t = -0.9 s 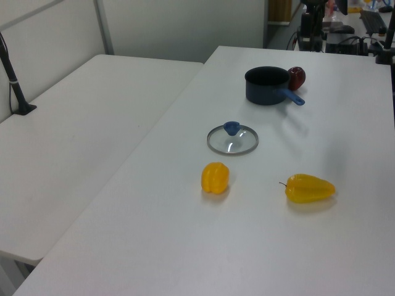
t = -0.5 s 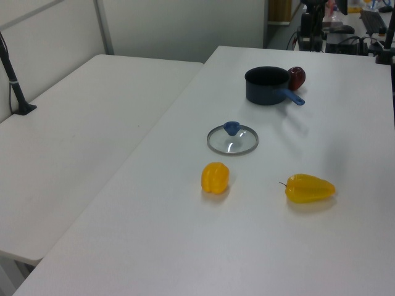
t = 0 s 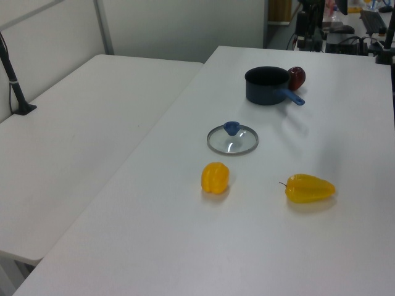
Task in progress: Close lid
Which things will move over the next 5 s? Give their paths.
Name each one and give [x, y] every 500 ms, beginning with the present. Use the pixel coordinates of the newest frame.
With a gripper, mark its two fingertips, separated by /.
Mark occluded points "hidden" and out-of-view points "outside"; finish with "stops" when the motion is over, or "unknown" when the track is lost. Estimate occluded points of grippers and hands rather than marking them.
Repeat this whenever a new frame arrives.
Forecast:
glass lid with blue knob: [233, 138] [233, 138] [233, 138] [233, 138] [233, 138] [233, 138] [231, 134] [238, 114] [251, 84] [265, 70] [270, 70]
gripper: [310, 35]/[301, 47] [287, 48]/[278, 59] [263, 78]/[253, 89] [246, 108]/[235, 120] [238, 121]/[227, 132] [237, 122]/[228, 133] [235, 122]/[227, 130] [242, 102]/[232, 109] [254, 68]/[243, 73] [273, 55]/[263, 60] [275, 58]/[264, 62]

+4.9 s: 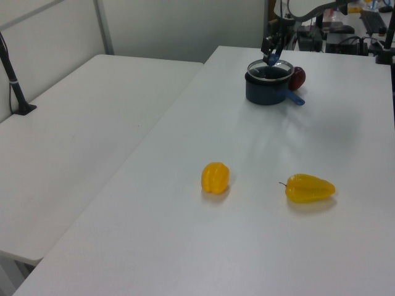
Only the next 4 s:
gripper: [276, 57]/[266, 62] [273, 63]/[262, 67] [272, 64]/[261, 67] [276, 61]/[266, 65] [277, 61]/[262, 66] [268, 57]/[253, 63] [270, 51]/[258, 61] [290, 40]/[280, 52] unknown

